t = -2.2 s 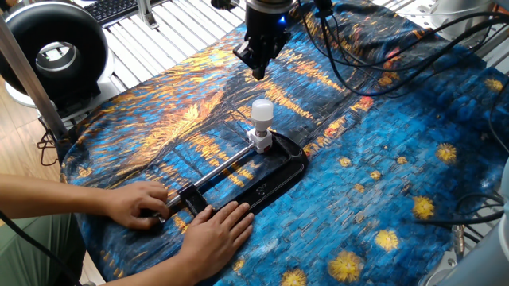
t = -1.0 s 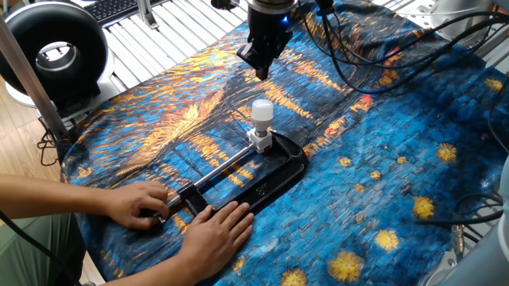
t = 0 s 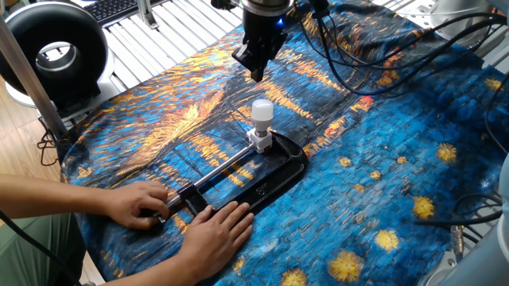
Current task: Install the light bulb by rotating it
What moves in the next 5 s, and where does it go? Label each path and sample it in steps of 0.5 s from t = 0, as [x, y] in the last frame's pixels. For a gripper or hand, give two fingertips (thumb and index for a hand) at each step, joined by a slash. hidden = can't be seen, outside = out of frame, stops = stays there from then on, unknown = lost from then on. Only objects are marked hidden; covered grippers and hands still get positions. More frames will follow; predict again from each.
white light bulb: [262, 114] [262, 114] [262, 114] [262, 114] [263, 115] [263, 117] [264, 122] [266, 126] stops
white bulb socket: [260, 141] [260, 141] [260, 141] [260, 141] [260, 141] [261, 143] [262, 147] [262, 152] stops
black C-clamp: [243, 180] [243, 180] [243, 180] [243, 180] [243, 180] [243, 182] [242, 186] stops
hand on the left: [157, 220]/[168, 216] [157, 220]/[168, 216] [157, 220]/[168, 216] [156, 220]/[168, 216] [156, 220]/[168, 216] [155, 221]/[166, 217] [152, 223]/[163, 219] stops
hand on the right: [210, 207]/[235, 203] [210, 207]/[235, 203] [210, 207]/[235, 203] [210, 207]/[235, 204] [210, 208]/[235, 205] [212, 210]/[234, 206] [214, 213]/[232, 212] [216, 215]/[230, 217] stops
gripper: [254, 80]/[256, 79] [250, 86]/[263, 77] [252, 94]/[267, 80] [253, 100]/[269, 81] [254, 102]/[267, 82] [260, 105]/[270, 84] [263, 105]/[272, 84] [261, 106]/[269, 85] [261, 108]/[267, 89] [264, 111]/[268, 92] [263, 113]/[269, 95]

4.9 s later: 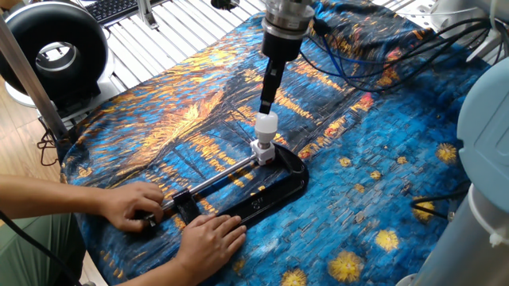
white light bulb: [266, 126] [266, 126] [266, 127] [266, 127] [266, 127] [266, 127] [265, 127] [263, 125] [261, 120] [257, 116] [255, 115]
white bulb socket: [263, 152] [263, 152] [263, 152] [263, 152] [263, 152] [263, 152] [263, 152] [262, 151] [259, 147] [255, 142] [253, 140]
black C-clamp: [242, 190] [242, 190] [242, 190] [242, 190] [242, 190] [242, 190] [242, 190] [241, 189] [240, 186] [238, 181] [238, 180]
hand on the right: [214, 215]/[229, 216] [214, 215]/[229, 216] [214, 215]/[229, 216] [214, 215]/[229, 216] [214, 215]/[229, 216] [214, 215]/[229, 216] [214, 215]/[229, 216] [214, 215]/[229, 215] [213, 213]/[229, 212] [211, 212]/[230, 207] [211, 211]/[230, 206]
gripper: [263, 112]/[269, 94] [261, 117]/[268, 100] [260, 122]/[268, 106] [262, 127]/[270, 111] [263, 130]/[270, 115] [263, 131]/[270, 119] [263, 130]/[268, 121] [261, 126]/[263, 124] [261, 120]/[261, 120] [256, 115]/[256, 114] [254, 114]/[254, 114]

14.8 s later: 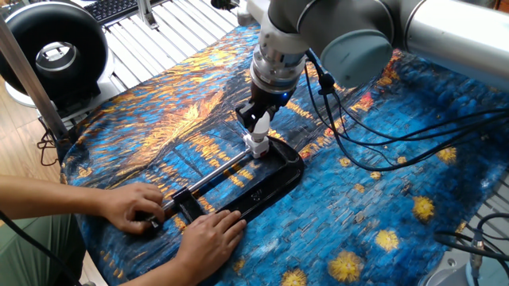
white light bulb: [261, 126] [262, 126] [262, 126] [262, 127] [262, 127] [262, 127] [260, 126] [255, 131] stops
gripper: [258, 125]/[258, 125] [260, 126]/[260, 126] [261, 126]/[261, 125] [261, 127]/[262, 127] [257, 127]/[263, 124] [256, 139]/[281, 123] [261, 143]/[278, 124] [261, 144]/[267, 122] [265, 141]/[267, 118] [265, 139]/[272, 116] [247, 135]/[262, 117]

